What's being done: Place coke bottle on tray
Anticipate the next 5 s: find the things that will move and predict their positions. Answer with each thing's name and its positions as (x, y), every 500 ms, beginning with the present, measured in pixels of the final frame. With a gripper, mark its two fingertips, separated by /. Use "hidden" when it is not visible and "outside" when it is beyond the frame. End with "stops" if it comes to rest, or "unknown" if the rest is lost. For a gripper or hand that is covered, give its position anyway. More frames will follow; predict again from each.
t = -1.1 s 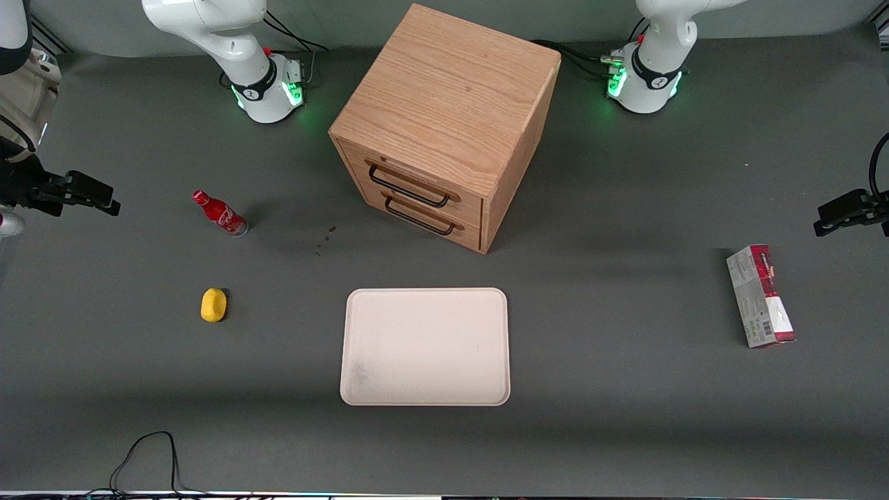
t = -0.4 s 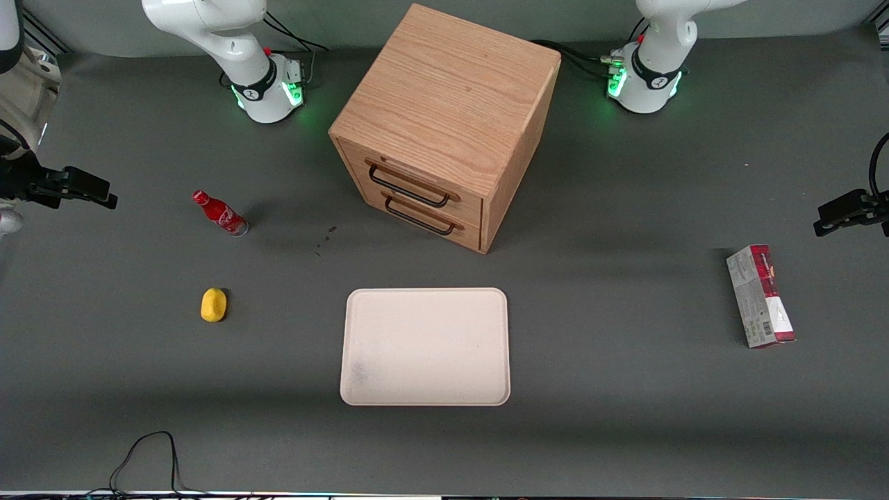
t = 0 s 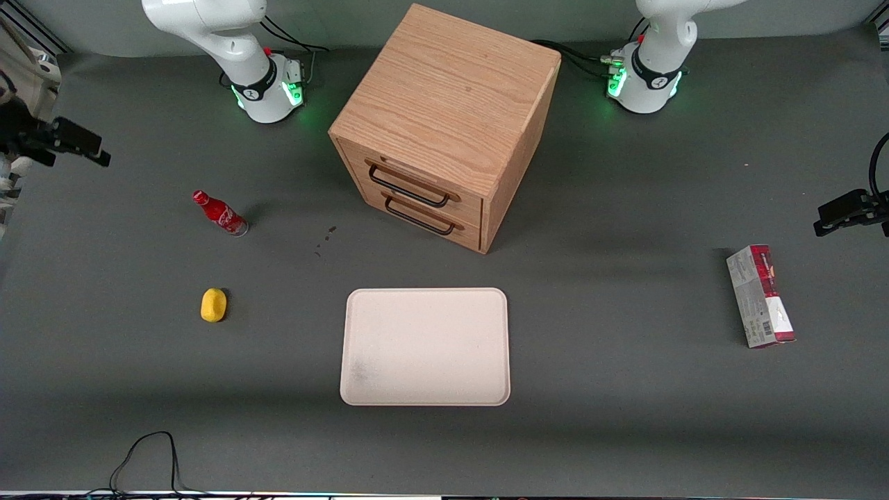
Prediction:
red coke bottle: (221, 214) (221, 214) (221, 214) (221, 214) (221, 214) (221, 214) (221, 214) (221, 214) (186, 205) (138, 193) (139, 211)
gripper: (57, 161)/(108, 162) (96, 139)/(141, 137) (129, 164)/(171, 162) (160, 195)/(198, 195) (176, 199)/(212, 199) (183, 201)/(219, 201) (193, 203)/(218, 202) (200, 203)/(212, 202) (146, 191)/(160, 191) (72, 151)/(90, 149) (78, 200)/(97, 197)

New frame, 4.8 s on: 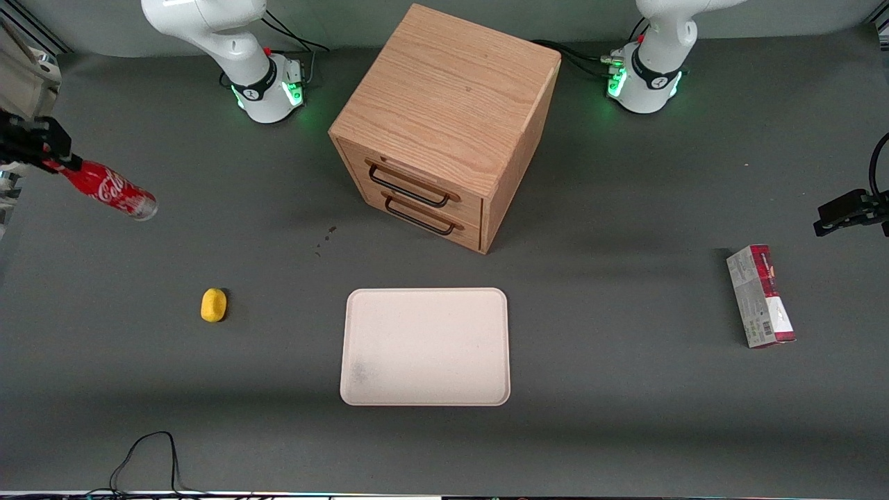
red coke bottle: (108, 186) (190, 254) (268, 284) (321, 303) (342, 341) (357, 367) stops
gripper: (61, 168)/(80, 166) (143, 249)/(162, 244) (239, 277)/(257, 269) (293, 294)/(310, 286) (321, 342)/(336, 335) (338, 360)/(351, 354) (338, 363)/(353, 356) (313, 365)/(355, 347) (239, 307)/(289, 290) (156, 258)/(209, 248) (98, 239)/(149, 235)

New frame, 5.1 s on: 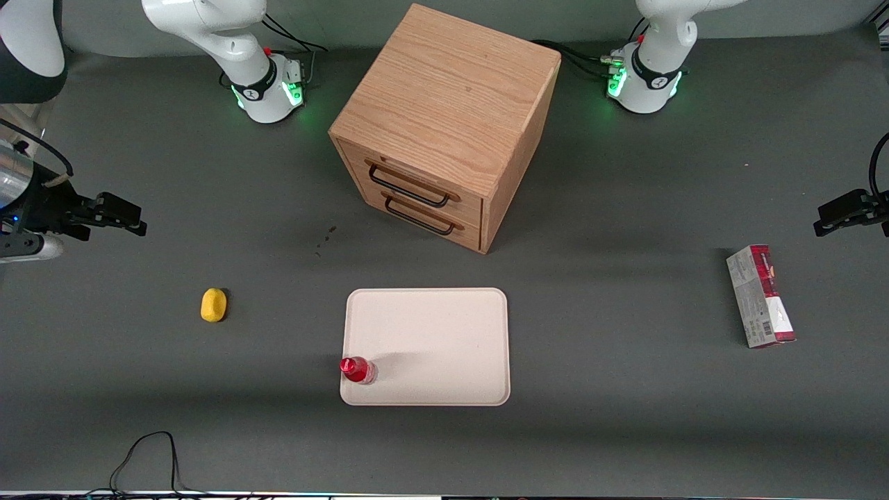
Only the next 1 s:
gripper: (92, 235)/(144, 231) (75, 207)/(127, 204) (72, 203)/(123, 201)

